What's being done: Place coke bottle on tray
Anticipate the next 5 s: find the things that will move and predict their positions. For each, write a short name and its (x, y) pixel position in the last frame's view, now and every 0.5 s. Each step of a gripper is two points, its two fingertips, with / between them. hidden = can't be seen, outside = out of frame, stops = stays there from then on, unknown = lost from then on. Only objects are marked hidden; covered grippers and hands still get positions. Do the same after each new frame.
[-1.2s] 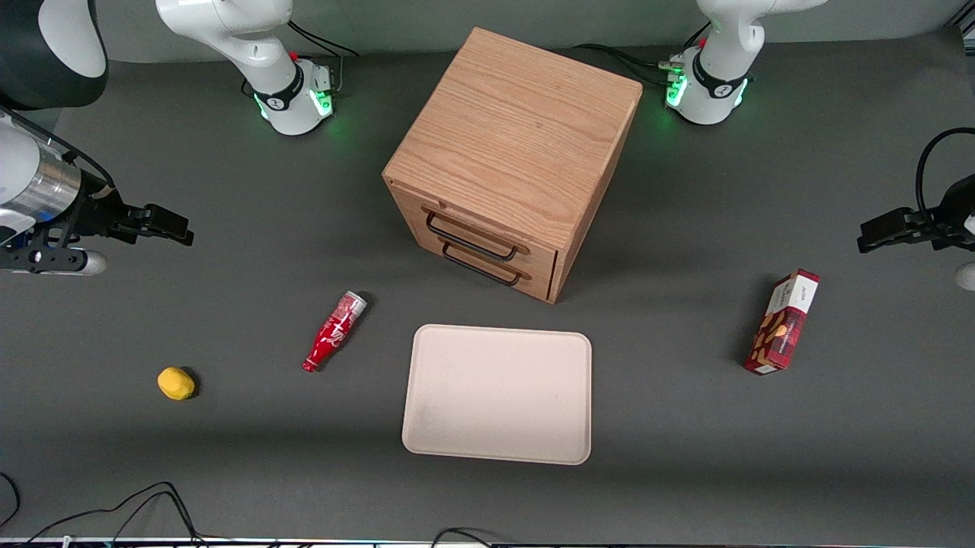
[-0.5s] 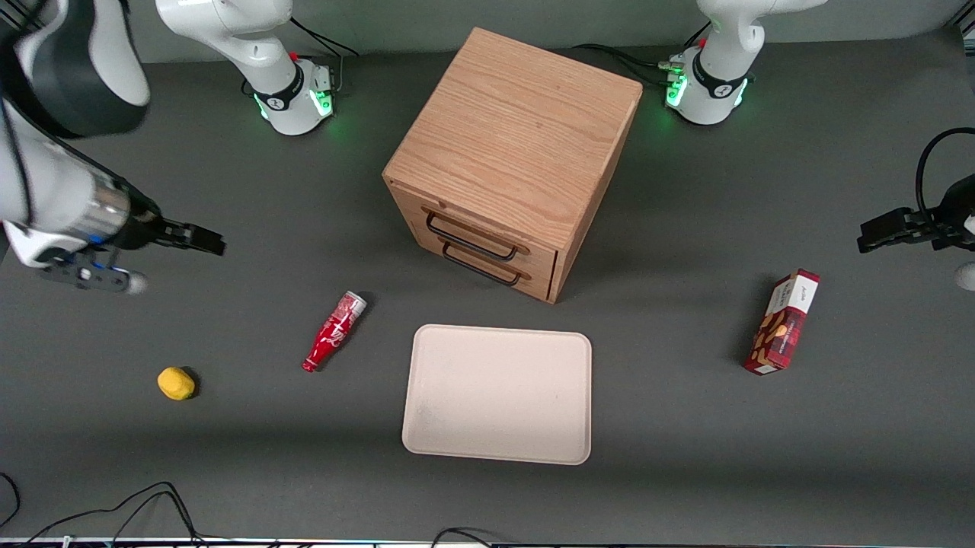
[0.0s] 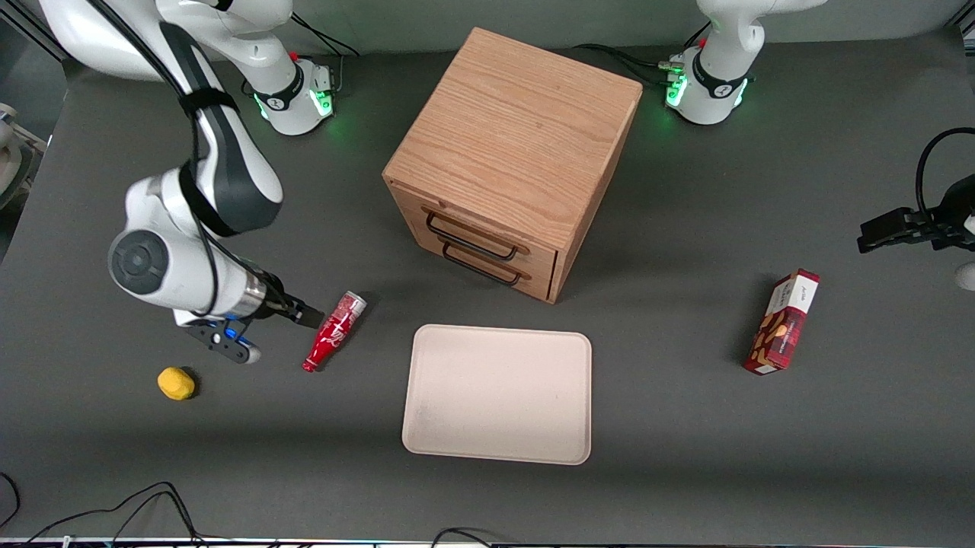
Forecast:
red coke bottle: (335, 330) (335, 330) (335, 330) (335, 330) (335, 330) (323, 333) (309, 336) (262, 327) (286, 330) (355, 356) (421, 385)
gripper: (280, 296)/(318, 317) (308, 312)/(339, 336) (322, 312)/(354, 333) (324, 312)/(356, 333) (325, 313)/(354, 333) (330, 319)/(348, 331) (307, 324)/(325, 337) (254, 318)/(277, 334) (251, 299)/(277, 314) (388, 356)/(413, 364) (409, 373)/(433, 376)

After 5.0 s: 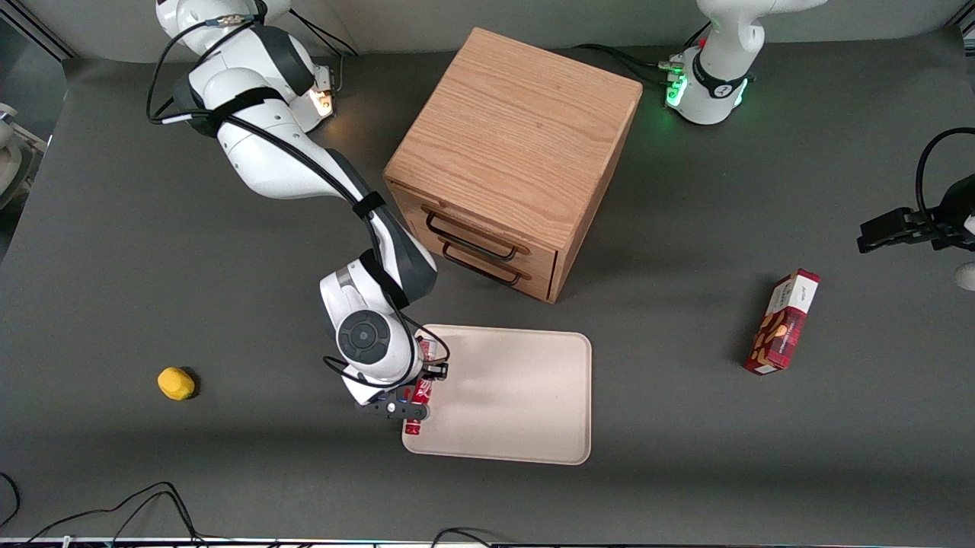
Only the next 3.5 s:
gripper: (409, 373)/(433, 376) (412, 376)/(435, 378) (408, 376)/(439, 379) (402, 376)/(443, 380) (397, 374)/(438, 378) (341, 352)/(386, 360) (211, 280)/(262, 286) (169, 246)/(223, 251)

